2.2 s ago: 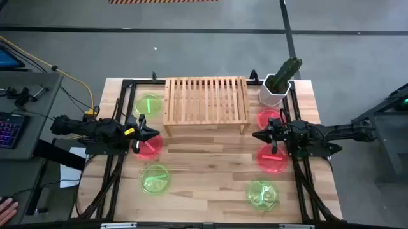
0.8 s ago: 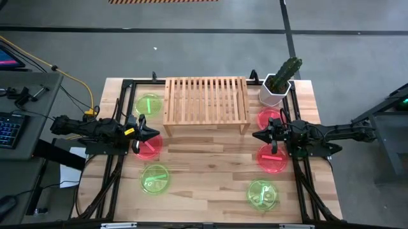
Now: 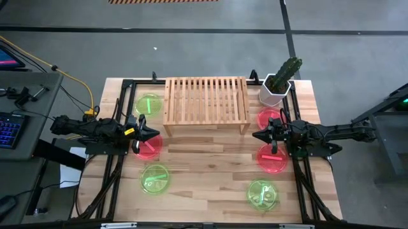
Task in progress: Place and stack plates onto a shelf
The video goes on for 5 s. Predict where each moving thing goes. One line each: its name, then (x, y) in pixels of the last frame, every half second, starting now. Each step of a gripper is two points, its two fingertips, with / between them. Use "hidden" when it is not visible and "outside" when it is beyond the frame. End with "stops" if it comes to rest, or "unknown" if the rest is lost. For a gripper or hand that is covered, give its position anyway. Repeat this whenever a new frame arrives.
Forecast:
pink translucent plate: (272, 158) (272, 158) (272, 158) (272, 158) (272, 158) (272, 158) (272, 158) (273, 158) (273, 158) (265, 158) (263, 157)
robot's right gripper: (252, 135)/(252, 135) (252, 135)/(252, 135) (252, 134)/(252, 134) (260, 130)/(260, 130) (254, 159)/(254, 159) (255, 174)/(258, 173) (254, 166)/(261, 163) (257, 164)/(263, 162) (263, 162)/(263, 161) (256, 161)/(256, 161) (251, 163)/(251, 163)

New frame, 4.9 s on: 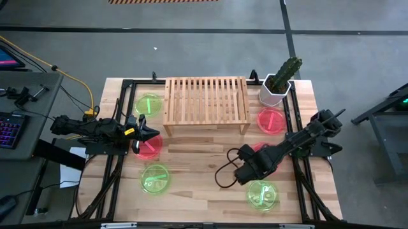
pink translucent plate: (263, 157) (263, 157) (263, 157) (263, 157) (262, 156) (260, 156) (259, 156) (257, 156) (257, 156) (256, 157) (253, 158)
robot's right gripper: (251, 163)/(251, 163) (246, 165)/(250, 163) (247, 157)/(254, 154) (248, 158)/(254, 155) (252, 156)/(252, 156) (249, 159)/(249, 159) (251, 160)/(251, 160) (269, 161)/(269, 161) (271, 160)/(278, 159) (268, 158)/(275, 158) (266, 158)/(268, 158)

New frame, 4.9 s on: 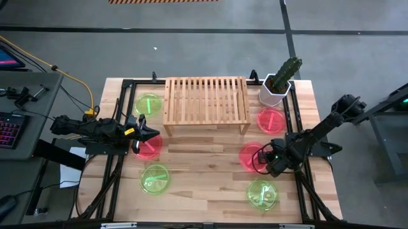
pink translucent plate: (254, 157) (250, 160) (245, 160) (245, 160) (245, 160) (245, 160) (245, 160) (245, 161) (243, 163) (239, 160) (230, 128)
robot's right gripper: (266, 158)/(268, 158) (264, 158)/(264, 158) (262, 156)/(262, 156) (257, 149)/(262, 148) (252, 151)/(257, 149) (254, 151)/(258, 150) (253, 149)/(256, 148) (251, 151)/(254, 150) (252, 152)/(252, 152) (250, 158)/(250, 158) (242, 135)/(242, 135)

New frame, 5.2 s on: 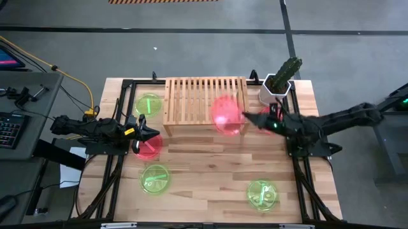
pink translucent plate: (227, 115) (229, 99) stops
robot's left gripper: (159, 133)/(159, 133) (159, 133)/(159, 133) (159, 133)/(159, 133) (159, 133)/(159, 133) (159, 133)/(159, 133) (159, 133)/(159, 133) (143, 106)/(143, 106) (125, 86)/(129, 87) (134, 102)/(139, 105) (147, 100)/(151, 103) (148, 111)/(152, 113)
robot's right gripper: (242, 112)/(242, 112) (245, 96)/(245, 96) (245, 96)/(245, 96) (245, 97)/(246, 97) (248, 93)/(254, 94) (246, 118)/(246, 115) (244, 129)/(242, 124) stops

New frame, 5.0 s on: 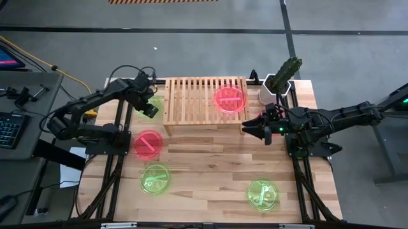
green translucent plate: (149, 106) (149, 106) (148, 105) (147, 104) (144, 103) (140, 95) (151, 81) (163, 67) (172, 80) (181, 92) (187, 100)
robot's left gripper: (148, 111)/(152, 113) (149, 113)/(153, 116) (151, 112)/(155, 115) (151, 113)/(154, 116) (151, 113)/(151, 113) (152, 106)/(152, 106) (148, 87)/(148, 87) (165, 83)/(165, 83) (180, 109)/(180, 109) (184, 115)/(184, 115) (184, 114)/(184, 114)

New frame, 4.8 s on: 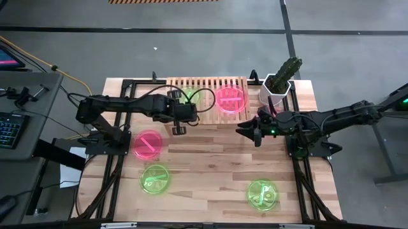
robot's left gripper: (183, 112)/(183, 112) (185, 112)/(185, 114) (183, 107)/(184, 113) (185, 102)/(187, 108) (165, 106)/(163, 111) (162, 105)/(160, 110) stops
robot's right gripper: (236, 130)/(238, 126) (236, 130)/(238, 126) (236, 130)/(238, 126) (235, 127)/(236, 123) (237, 124)/(237, 120) (238, 122)/(238, 118) (251, 139)/(254, 135) (267, 144)/(274, 141) (270, 138)/(275, 132) (269, 138)/(271, 131) (271, 134)/(271, 134)

